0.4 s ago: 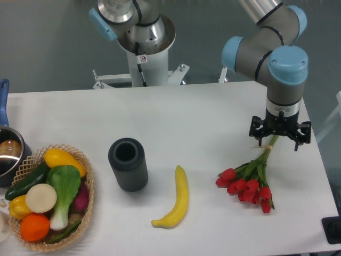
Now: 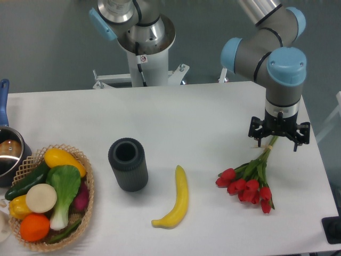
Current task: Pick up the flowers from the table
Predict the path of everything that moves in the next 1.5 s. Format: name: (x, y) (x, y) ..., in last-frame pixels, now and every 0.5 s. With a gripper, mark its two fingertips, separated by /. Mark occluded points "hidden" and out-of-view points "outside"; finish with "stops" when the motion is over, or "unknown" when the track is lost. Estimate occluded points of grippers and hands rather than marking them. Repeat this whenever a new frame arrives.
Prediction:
robot gripper: (259, 147)/(295, 151) (249, 148)/(283, 153) (246, 159)/(278, 164) (245, 168)/(271, 173)

